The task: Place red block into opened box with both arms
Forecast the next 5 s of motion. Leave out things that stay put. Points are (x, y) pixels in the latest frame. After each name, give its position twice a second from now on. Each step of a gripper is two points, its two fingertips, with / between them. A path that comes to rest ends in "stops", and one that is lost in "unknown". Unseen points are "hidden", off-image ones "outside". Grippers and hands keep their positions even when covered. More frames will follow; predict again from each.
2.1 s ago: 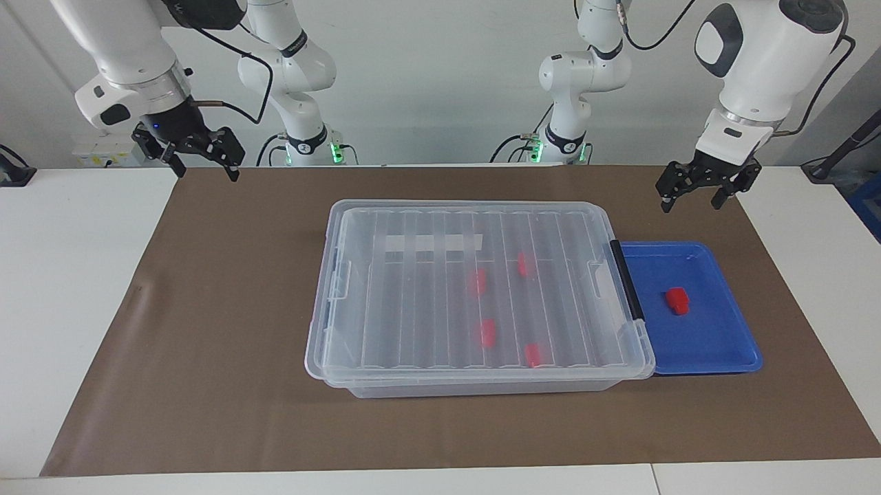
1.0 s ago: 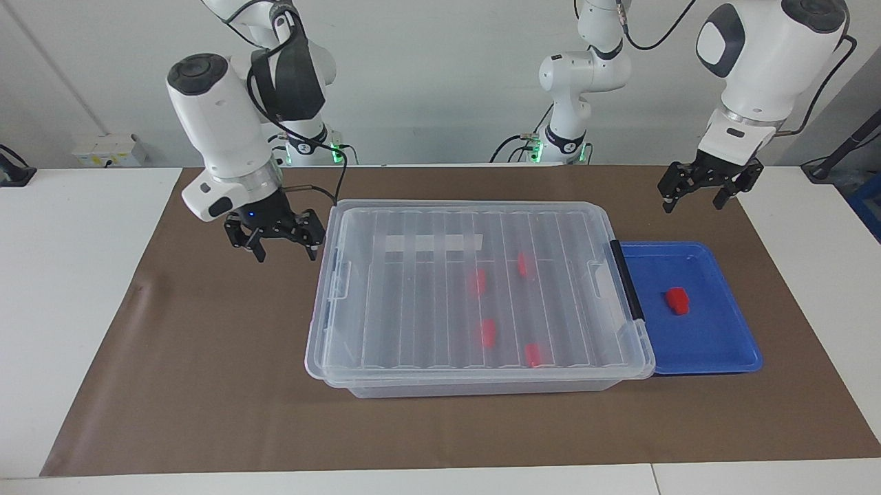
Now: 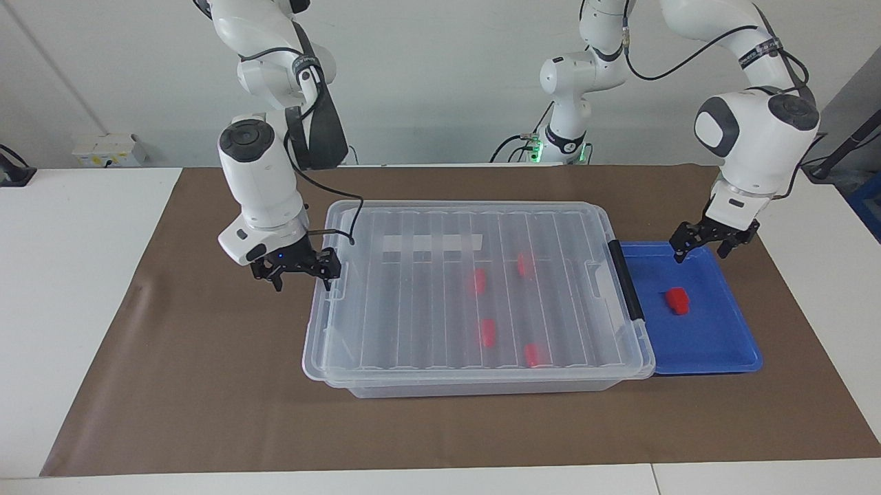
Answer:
clear plastic lid: (471, 286) (431, 287) (403, 287) (380, 287) (373, 286) (369, 286) stops
red block: (677, 300) (677, 300) (677, 300) (678, 300) (684, 298) (694, 283) (666, 266) (617, 272) (587, 285) (558, 298) (552, 309)
robot's left gripper: (682, 259)/(723, 254) (672, 285)/(709, 280) (665, 301)/(700, 295) (665, 302)/(698, 297) (673, 303)/(686, 301) (689, 283)/(703, 282) (658, 263)/(672, 259) (608, 271)/(621, 265) (563, 287)/(576, 282) (550, 302)/(562, 297) (544, 313)/(556, 309)
robot's right gripper: (282, 287)/(326, 287) (244, 291)/(290, 294) (215, 289)/(261, 294) (194, 285)/(241, 292) (187, 281)/(234, 288) (178, 279)/(226, 286) (172, 268)/(221, 274) (169, 205)/(219, 211) (176, 188)/(223, 197) stops

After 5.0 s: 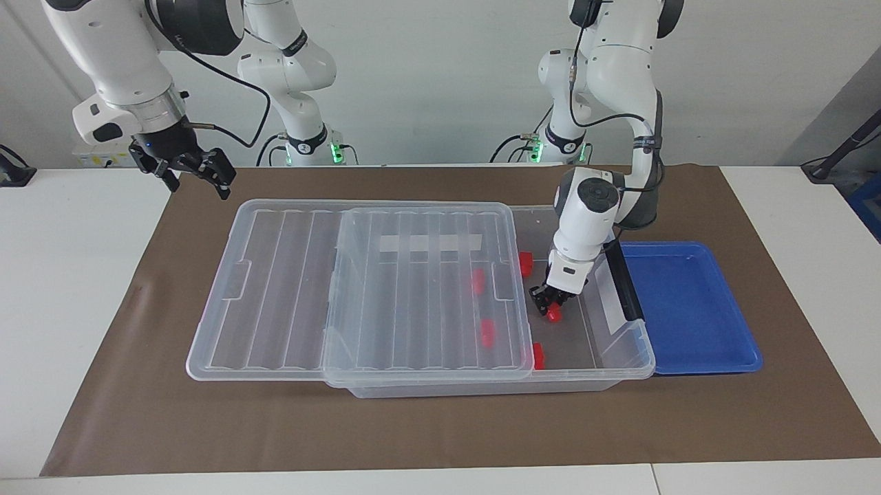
clear plastic lid: (365, 286) (365, 286) (365, 286) (365, 286) (365, 286) (365, 286) (366, 286) (379, 286) (420, 286) (450, 286) (466, 286)
robot's left gripper: (544, 313)/(556, 309) (537, 313)/(566, 303) (550, 290)/(583, 277) (590, 258)/(624, 241) (661, 224)/(701, 211) (696, 209)/(739, 200) (688, 210)/(732, 202) (678, 210)/(723, 203) (665, 208)/(712, 203) stops
robot's right gripper: (177, 188)/(224, 195) (176, 188)/(224, 195) (176, 187)/(224, 195) (181, 189)/(230, 194) (182, 190)/(229, 194) (167, 224)/(188, 224) (188, 285)/(189, 285) (222, 298)/(222, 298) (269, 296)/(270, 296) (299, 294)/(300, 294) (311, 292)/(311, 292)

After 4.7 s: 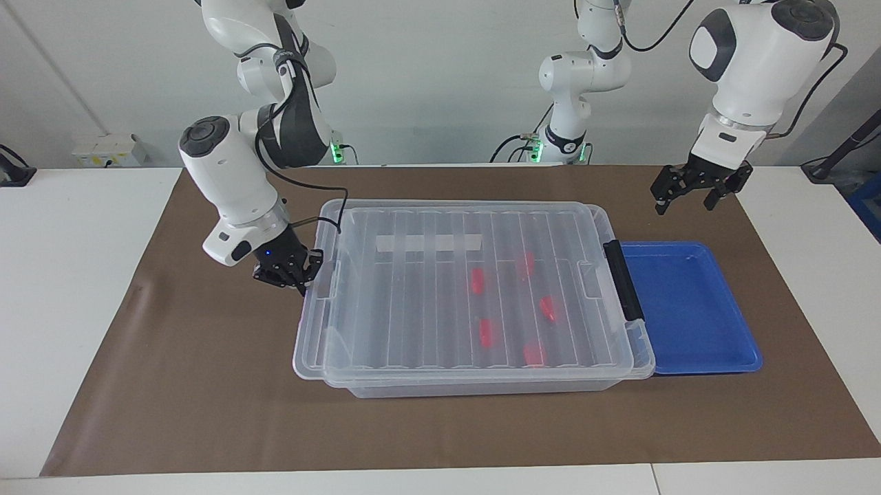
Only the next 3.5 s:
robot's right gripper: (306, 293)/(307, 293) (316, 291)/(316, 291) (321, 290)/(321, 290) (303, 294)/(316, 291) (228, 257)/(276, 257) (195, 184)/(242, 188) (194, 179)/(243, 183) (189, 172)/(238, 176)

